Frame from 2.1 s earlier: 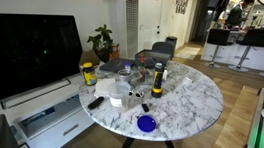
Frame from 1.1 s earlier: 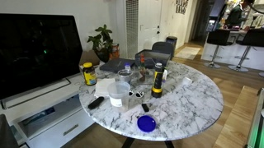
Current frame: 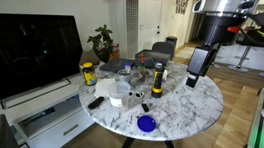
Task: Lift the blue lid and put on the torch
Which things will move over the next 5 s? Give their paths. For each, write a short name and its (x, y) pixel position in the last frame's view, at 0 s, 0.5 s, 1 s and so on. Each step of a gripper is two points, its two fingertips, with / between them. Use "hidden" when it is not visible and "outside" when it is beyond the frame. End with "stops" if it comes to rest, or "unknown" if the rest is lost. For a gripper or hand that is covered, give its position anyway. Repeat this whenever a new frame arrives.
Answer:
gripper: (199, 75)/(190, 85) (196, 79)/(186, 88) (185, 84)/(172, 92) (176, 95)/(162, 103) (171, 101)/(157, 108) (167, 106)/(153, 114) (163, 107)/(149, 114) (159, 112)/(146, 118) (154, 118)/(150, 120) (152, 118)/(151, 119) (153, 117)/(148, 120)

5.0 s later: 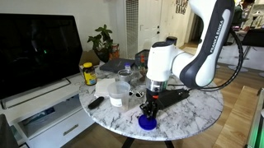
blue round lid: (147, 122) (147, 122) (147, 122) (147, 121) (148, 124) (147, 114) (146, 92) (149, 74) (155, 63) (160, 55) (159, 57)
gripper: (153, 117)/(148, 120) (154, 116)/(148, 119) (155, 115)/(150, 117) (154, 117)/(152, 118) (155, 120)/(154, 120) (155, 114)/(155, 114) (153, 93)/(153, 93) (160, 67)/(160, 67) (168, 55)/(168, 55) (169, 55)/(169, 55) (168, 58)/(168, 58)

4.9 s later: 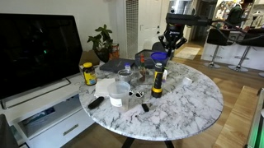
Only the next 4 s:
blue round lid: (159, 56) (158, 61) (159, 63) (159, 65) stops
gripper: (168, 57)/(168, 57) (167, 61)/(167, 61) (167, 63)/(166, 63) (167, 65)/(167, 65) (167, 66)/(167, 66) (169, 66)/(166, 66) (173, 64)/(161, 64) (178, 51)/(163, 53) (194, 39)/(185, 42)

